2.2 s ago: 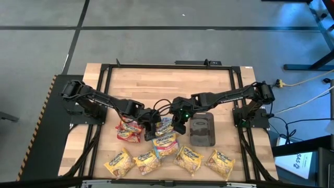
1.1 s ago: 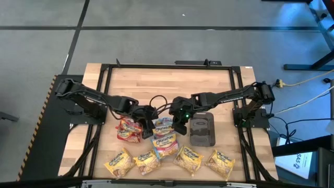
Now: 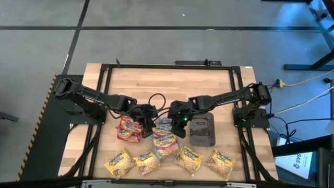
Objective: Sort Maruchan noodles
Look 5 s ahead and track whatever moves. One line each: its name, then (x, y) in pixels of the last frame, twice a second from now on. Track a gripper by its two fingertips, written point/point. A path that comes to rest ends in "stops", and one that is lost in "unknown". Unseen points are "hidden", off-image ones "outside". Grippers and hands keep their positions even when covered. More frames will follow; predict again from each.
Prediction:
blue and pink ramen packet: (166, 145) (168, 147) (169, 148) (169, 148) (169, 148) (169, 148) (169, 148) (169, 148) (167, 146) (165, 143) (163, 136)
blue ramen packet: (164, 134) (165, 136) (165, 135) (166, 134) (166, 134) (166, 134) (166, 134) (166, 134) (165, 133) (164, 131) (162, 124)
blue ramen packet: (164, 125) (164, 126) (164, 127) (165, 127) (165, 126) (165, 126) (165, 126) (165, 126) (165, 125) (164, 123) (163, 116)
robot's left gripper: (156, 127)/(156, 127) (156, 132)/(156, 132) (157, 129)/(157, 130) (157, 127)/(157, 128) (155, 137)/(155, 139) (145, 136)/(145, 138) (127, 137)/(127, 139) (127, 135)/(127, 137) stops
robot's right gripper: (171, 132)/(171, 132) (171, 131)/(171, 131) (172, 133)/(172, 131) (174, 132)/(175, 129) (188, 137)/(189, 133) (185, 150)/(184, 145) (173, 168)/(172, 163) (170, 164)/(170, 159) (170, 164)/(170, 159) (164, 158)/(165, 153) (162, 153)/(162, 148)

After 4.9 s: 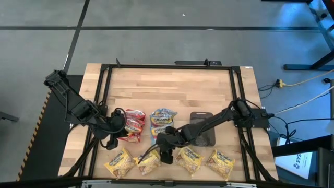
robot's left gripper: (128, 134)/(128, 136) (127, 133)/(127, 135) (126, 135)/(126, 137) (128, 129)/(128, 131) (137, 121)/(138, 123) (138, 138)/(139, 140) (119, 167)/(120, 169) (112, 162)/(114, 166) (114, 158)/(117, 161) (113, 160)/(116, 164) (115, 162)/(116, 163)
robot's right gripper: (161, 150)/(162, 146) (163, 156)/(163, 150) (190, 144)/(191, 138) (192, 128)/(192, 123) (210, 118)/(212, 113) (217, 130)/(218, 126) (217, 130)/(218, 125) (216, 130)/(217, 126) (215, 134)/(216, 129) stops

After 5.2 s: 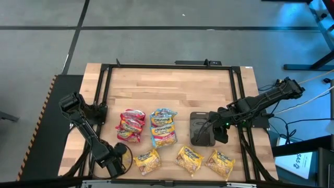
yellow ramen packet: (120, 162) (118, 162) (138, 151) (161, 130) (184, 117) (199, 119) (201, 119) (201, 121) (201, 125) (201, 130) (200, 130)
robot's left gripper: (114, 161)/(114, 161) (112, 163)/(112, 163) (134, 152)/(134, 152) (162, 127)/(162, 127) (180, 115)/(180, 115) (195, 120)/(195, 120) (198, 119)/(198, 119) (200, 109)/(200, 112) (195, 117)/(195, 119) (157, 134)/(158, 137) (155, 137)/(155, 140)
robot's right gripper: (214, 134)/(215, 129) (214, 134)/(215, 129) (213, 132)/(214, 127) (222, 115)/(225, 112) (223, 114)/(226, 111) (217, 106)/(219, 103) (215, 106)/(216, 103) (216, 110)/(216, 107) (218, 121)/(218, 117) (214, 139)/(213, 135) (211, 134)/(211, 129)

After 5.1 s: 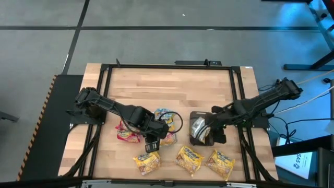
yellow ramen packet: (200, 130) (200, 130) (200, 130) (200, 129) (200, 129) (201, 129) (201, 129) (201, 128) (203, 125) (204, 121) (205, 120)
robot's left gripper: (154, 137)/(154, 140) (141, 136)/(141, 139) (140, 135)/(141, 138) (140, 135)/(141, 138) (141, 134)/(142, 137) (142, 134)/(142, 137) (142, 133)/(143, 136) (143, 132)/(144, 135) (144, 130)/(145, 133) (140, 128)/(141, 131) (138, 127)/(139, 131)
robot's right gripper: (211, 132)/(211, 127) (207, 132)/(205, 127) (206, 134)/(204, 129) (205, 131)/(205, 130) (204, 132)/(203, 130) (206, 133)/(201, 128) (206, 132)/(203, 129) (207, 131)/(207, 131) (202, 130)/(202, 130) (206, 121)/(206, 121) (207, 120)/(207, 120)

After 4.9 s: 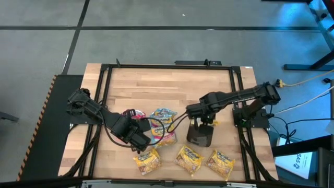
yellow ramen packet: (205, 120) (206, 120) (208, 121) (209, 119) stops
dark plastic container: (201, 130) (201, 130) (205, 130) (205, 128) stops
robot's left gripper: (139, 128)/(139, 131) (138, 126)/(138, 129) (138, 126)/(139, 129) (137, 127)/(138, 130) (137, 128)/(137, 131) (137, 128)/(137, 131) (137, 128)/(137, 131) (138, 125)/(139, 128) (141, 106)/(142, 109) (144, 105)/(144, 108) (145, 107)/(146, 110)
robot's right gripper: (207, 120)/(207, 120) (208, 118)/(208, 118) (209, 119)/(209, 119) (209, 112)/(209, 112) (211, 111)/(211, 111) (211, 109)/(211, 107) (211, 108)/(213, 104) (206, 107)/(207, 102) (210, 102)/(211, 98) (208, 108)/(209, 105) (208, 110)/(209, 107)

